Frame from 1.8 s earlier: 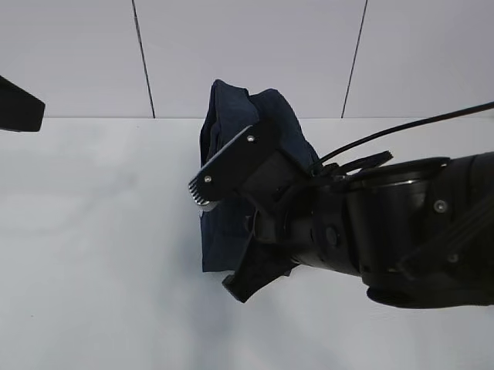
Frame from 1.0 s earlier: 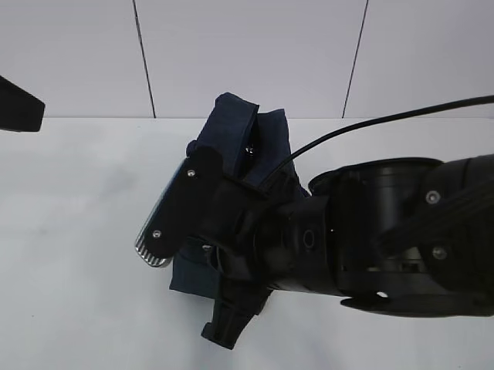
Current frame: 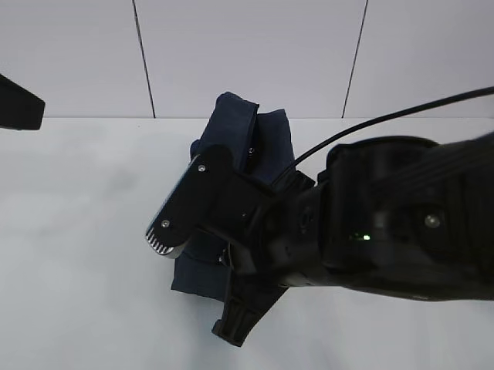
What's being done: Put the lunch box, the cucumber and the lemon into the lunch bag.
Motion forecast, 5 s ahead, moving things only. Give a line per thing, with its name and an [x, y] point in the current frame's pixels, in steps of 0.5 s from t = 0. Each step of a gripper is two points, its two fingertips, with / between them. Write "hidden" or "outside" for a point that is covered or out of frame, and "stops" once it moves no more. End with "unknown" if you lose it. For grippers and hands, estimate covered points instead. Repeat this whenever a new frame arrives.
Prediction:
navy blue lunch bag: [236, 200] [234, 207] [232, 210] [230, 212] [229, 213] [229, 213] [227, 214] [225, 213] [225, 211] stops
robot's left gripper: outside/[31, 117] outside/[31, 117] outside/[31, 118] outside/[31, 124] outside/[31, 125] outside/[30, 127] stops
robot's right gripper: [235, 257]/[236, 256] [219, 232]/[220, 230] [207, 231]/[208, 229] [205, 240]/[206, 238] [201, 225]/[202, 224] [188, 231]/[188, 229] [187, 218]/[187, 217] [194, 206]/[195, 204] [194, 192]/[195, 190] [207, 175]/[207, 174] [202, 138]/[203, 137]

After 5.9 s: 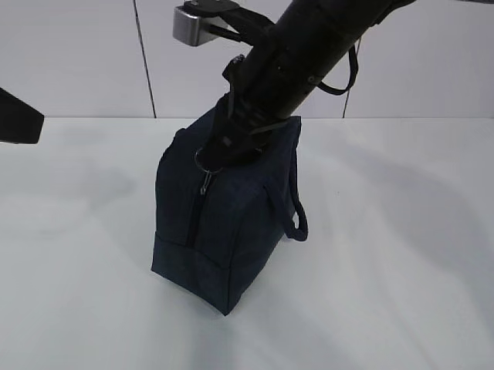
robot's left gripper: outside/[30, 131] outside/[30, 131] [4, 138]/[36, 136] [38, 125]/[66, 133] [86, 157]/[110, 174] [128, 166]/[147, 183] [162, 169]/[172, 181] [175, 176]/[177, 177] stops
robot's right gripper: [211, 159]/[211, 158] [213, 162]/[214, 161] [206, 146]/[207, 145] [205, 146]/[206, 145] [204, 146]/[205, 145] [204, 146]/[205, 145] [204, 146]/[205, 145] [201, 146]/[202, 145] [208, 153]/[208, 152] [214, 153]/[215, 152] [215, 147]/[215, 146]

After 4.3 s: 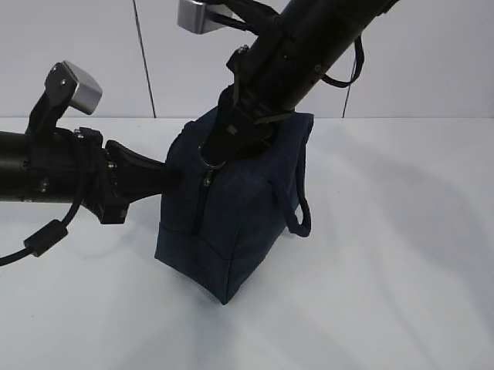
robot's left gripper: [178, 179]/[178, 179] [178, 179]/[178, 179] [178, 178]/[178, 179] [179, 185]/[180, 185] [179, 190]/[180, 191] [181, 191]/[182, 192] [179, 191]/[179, 191] [178, 190]/[179, 191] [178, 191]/[179, 191] stops
robot's right gripper: [213, 153]/[214, 152] [215, 152]/[215, 151] [214, 138]/[214, 138] [212, 120]/[212, 120] [236, 90]/[237, 89] [243, 99]/[244, 98] [244, 89]/[245, 89] [242, 84]/[242, 84] [248, 105]/[249, 105] [244, 120]/[245, 120] [240, 121]/[241, 121]

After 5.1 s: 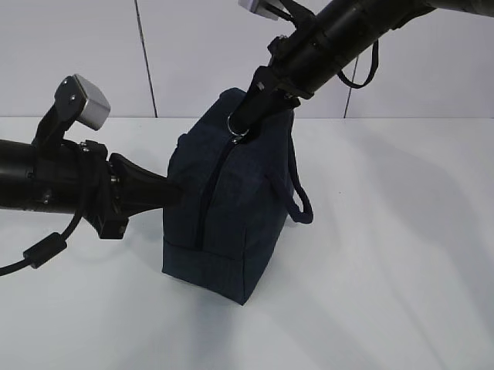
navy blue lunch bag: [226, 197] [225, 201] [226, 207] [226, 213] stops
robot's left gripper: [178, 195]/[179, 196] [179, 212]/[179, 212] [181, 223]/[181, 223] [185, 238]/[185, 239] [186, 245]/[186, 246] [184, 250]/[184, 251] [184, 251]/[184, 251] [183, 251]/[183, 252] [193, 222]/[195, 228] [184, 187]/[200, 199] [105, 7]/outside
robot's right gripper: [240, 121]/[241, 120] [240, 118]/[240, 118] [240, 108]/[240, 107] [240, 94]/[240, 93] [234, 95]/[235, 94] [227, 94]/[228, 93] [231, 95]/[232, 95] [230, 105]/[230, 105] [228, 103]/[228, 103] [226, 104]/[227, 104] [223, 101]/[223, 101]

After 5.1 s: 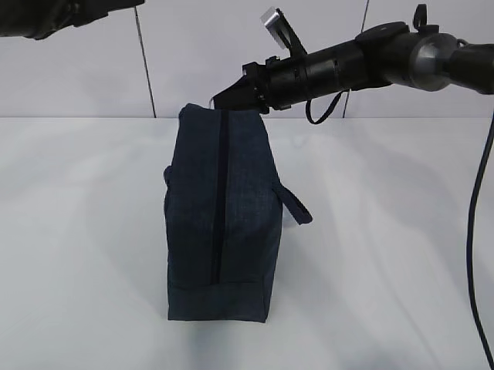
navy blue lunch bag: [222, 214] [222, 214] [221, 214] [221, 214] [221, 214] [220, 215] [219, 216] [215, 215] [213, 215] [212, 215] [209, 212]
robot's left gripper: [111, 3]/outside [128, 32]/[155, 22] [153, 65]/[178, 57] [156, 68]/[183, 61] [168, 95]/[194, 88] [176, 114]/[199, 109] [187, 116]/[199, 112] [195, 114]/[197, 113] [198, 118]/[200, 118] [199, 119]/[200, 119] [200, 111]/[202, 111]
robot's right gripper: [222, 101]/[223, 102] [222, 101]/[222, 101] [221, 102]/[222, 102] [221, 103]/[222, 103] [221, 103]/[221, 103] [221, 102]/[221, 102] [220, 102]/[221, 102] [220, 102]/[221, 102] [217, 99]/[218, 99] [232, 90]/[232, 90] [234, 97]/[234, 97]

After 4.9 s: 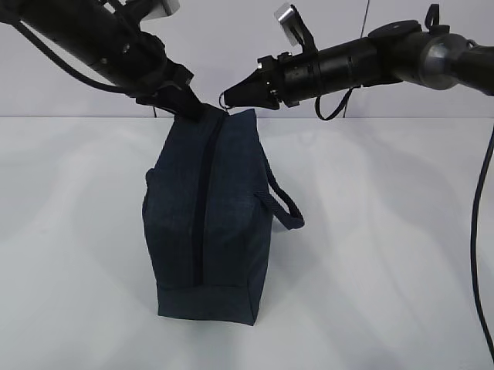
navy blue lunch bag: [210, 214] [204, 203] [198, 194] [194, 189] [193, 191] [192, 193] [194, 218] [194, 222] stops
robot's left gripper: [201, 115]/[202, 115] [201, 99]/[202, 99] [199, 91]/[200, 91] [198, 87]/[199, 88] [197, 88]/[198, 88] [197, 88]/[198, 88] [194, 125]/[206, 125] [166, 107]/[193, 106] [57, 76]/[92, 79] outside/[6, 62] outside
robot's right gripper: [233, 97]/[233, 97] [235, 97]/[236, 97] [239, 101]/[240, 101] [244, 109]/[245, 109] [239, 100]/[251, 107] [267, 52]/[279, 63] [279, 35]/[293, 44] [293, 22]/[310, 30] [301, 4]/[328, 3] [352, 69]/[386, 61] outside

